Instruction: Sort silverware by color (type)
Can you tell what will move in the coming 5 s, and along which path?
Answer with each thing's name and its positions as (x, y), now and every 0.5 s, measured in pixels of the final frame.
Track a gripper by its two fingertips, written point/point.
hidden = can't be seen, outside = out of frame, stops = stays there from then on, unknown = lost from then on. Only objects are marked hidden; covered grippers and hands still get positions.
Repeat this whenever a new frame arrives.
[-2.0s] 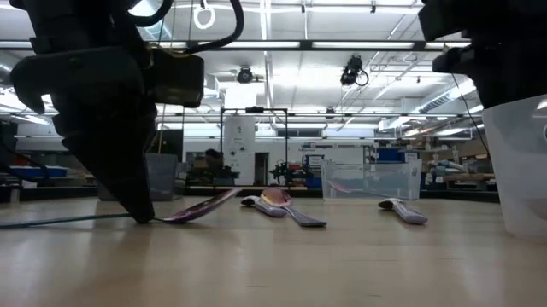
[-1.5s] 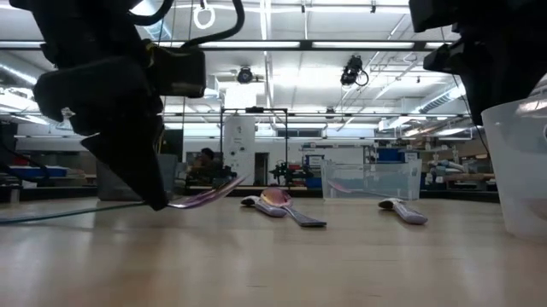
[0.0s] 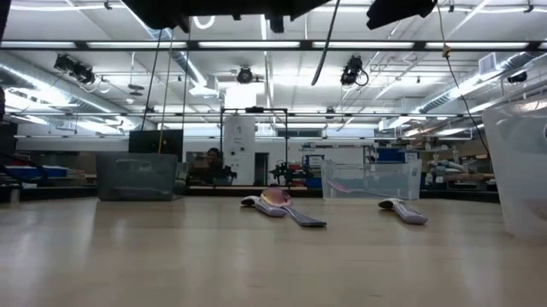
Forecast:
iridescent spoon: (334, 19) (333, 19) (334, 9) (334, 4) (335, 4) (335, 4) (337, 11) (348, 28) (361, 60) (356, 92) (362, 107)
robot's left gripper: outside outside outside outside outside outside outside outside (329, 60)/(331, 54) (290, 129)/(290, 126) (293, 126)/(293, 122)
robot's right gripper: (370, 19)/(370, 29) (366, 28)/(367, 38) outside/(342, 3) outside outside outside outside (334, 14)/(334, 15) (354, 72)/(354, 73) (352, 103)/(352, 103) (361, 121)/(362, 121)

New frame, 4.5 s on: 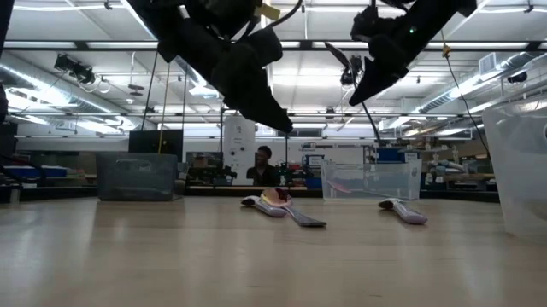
iridescent spoon: (356, 92) (362, 107) (370, 141) (375, 174) (373, 184) stops
iridescent spoon: (289, 208) (289, 208) (289, 208) (289, 208) (289, 208) (289, 208) (289, 208) (289, 208) (290, 209) (292, 210) (302, 202)
iridescent spoon: (359, 190) (359, 190) (359, 190) (368, 190) stops
clear plastic bin: (371, 180) (371, 180) (371, 180) (381, 180) stops
robot's left gripper: (290, 129)/(290, 126) (293, 126)/(293, 122) (292, 127)/(292, 123) (292, 128)/(292, 123) (287, 132)/(287, 127) (276, 148)/(269, 147) (276, 163)/(267, 164) (278, 174)/(276, 173) (272, 195)/(273, 189) (275, 204)/(275, 199) (280, 189)/(280, 188)
robot's right gripper: (352, 103)/(352, 103) (361, 121)/(362, 121) (376, 159)/(377, 159) (382, 185)/(384, 185) (375, 158)/(379, 158) (351, 116)/(353, 119) (335, 113)/(336, 117) (340, 123)/(342, 126) (344, 130)/(345, 132) (346, 132)/(348, 134) (348, 134)/(349, 136)

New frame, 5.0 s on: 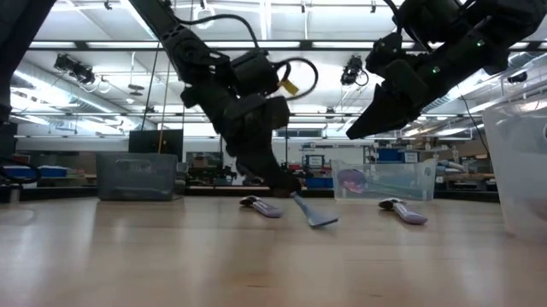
iridescent spoon: (302, 202) (350, 164) (356, 146) (357, 129) (361, 128) (362, 127) (369, 131) (374, 152) (377, 165) stops
lavender-handled spoon: (403, 211) (419, 212) (443, 208) stops
robot's left gripper: (280, 189)/(280, 188) (314, 133)/(314, 132) (320, 110)/(320, 109) (320, 90)/(321, 89) (312, 98)/(313, 97) (266, 146)/(266, 145) (254, 156)/(253, 156) (257, 164)/(256, 163) (253, 166)/(251, 166) stops
robot's right gripper: (348, 134)/(349, 136) (346, 130)/(348, 134) (351, 139)/(354, 141) (353, 140)/(355, 141) (359, 147)/(359, 147) (365, 146)/(365, 146) (376, 145)/(376, 145) (377, 157)/(378, 157) (385, 180)/(385, 180) stops

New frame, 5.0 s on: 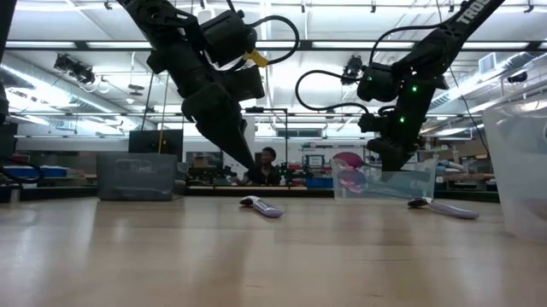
iridescent spoon: (379, 169) (380, 181) stops
lavender-handled spoon: (262, 206) (262, 206) (262, 206) (262, 206) (262, 206) (262, 206) (234, 206) (207, 206) (200, 206) (204, 206) (200, 199)
robot's left gripper: (252, 167)/(251, 166) (252, 167)/(251, 166) (260, 163)/(254, 163) (261, 184)/(254, 184) (264, 191)/(253, 194) (290, 175)/(284, 176) (254, 204)/(243, 212) (206, 178)/(206, 178) (189, 210)/(200, 216) (172, 227)/(176, 229) (169, 202)/(171, 204)
robot's right gripper: (385, 180)/(385, 180) (384, 180)/(386, 179) (370, 147)/(373, 147) (344, 133)/(345, 134) (349, 131)/(351, 131) (350, 132)/(352, 131) (351, 133)/(353, 133) (350, 128)/(351, 129) (350, 117)/(349, 117) (348, 109)/(347, 111) (349, 109)/(348, 110)

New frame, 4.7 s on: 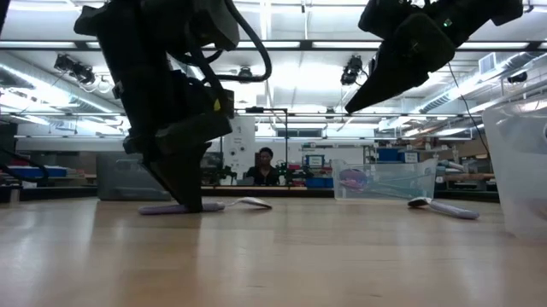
lavender-handled spoon: (204, 206) (197, 195) (201, 190) (221, 197) (242, 204) (251, 208) (245, 207) (235, 206) (217, 206) (210, 206) (208, 205)
robot's left gripper: (171, 225)/(174, 228) (177, 192)/(180, 193) (177, 189)/(179, 191) (169, 165)/(170, 165) (186, 147)/(188, 147) (234, 190)/(251, 188) (249, 215)/(267, 218) (216, 230)/(219, 232) (206, 210)/(208, 212) stops
robot's right gripper: (349, 108)/(348, 110) (350, 109)/(348, 111) (350, 109)/(349, 111) (350, 110)/(349, 111) (349, 110)/(347, 111) (345, 120)/(344, 121) stops

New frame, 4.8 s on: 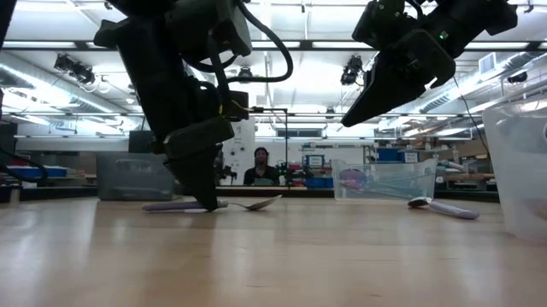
lavender-handled spoon: (209, 206) (206, 204) (203, 203) (201, 196) (200, 187) (199, 177) (177, 148) (164, 113) (159, 118) (156, 117) (153, 116)
robot's left gripper: (208, 207)/(210, 209) (208, 206)/(211, 208) (203, 206)/(205, 208) (200, 200)/(202, 203) (203, 181)/(205, 183) (199, 180)/(202, 182) (179, 150)/(181, 152) (167, 116)/(169, 117) (159, 118)/(161, 120) (158, 118)/(161, 120) (154, 117)/(157, 119)
robot's right gripper: (346, 123)/(344, 123) (344, 106)/(345, 104) (348, 104)/(350, 101) (348, 106)/(350, 104) (349, 107)/(351, 105) stops

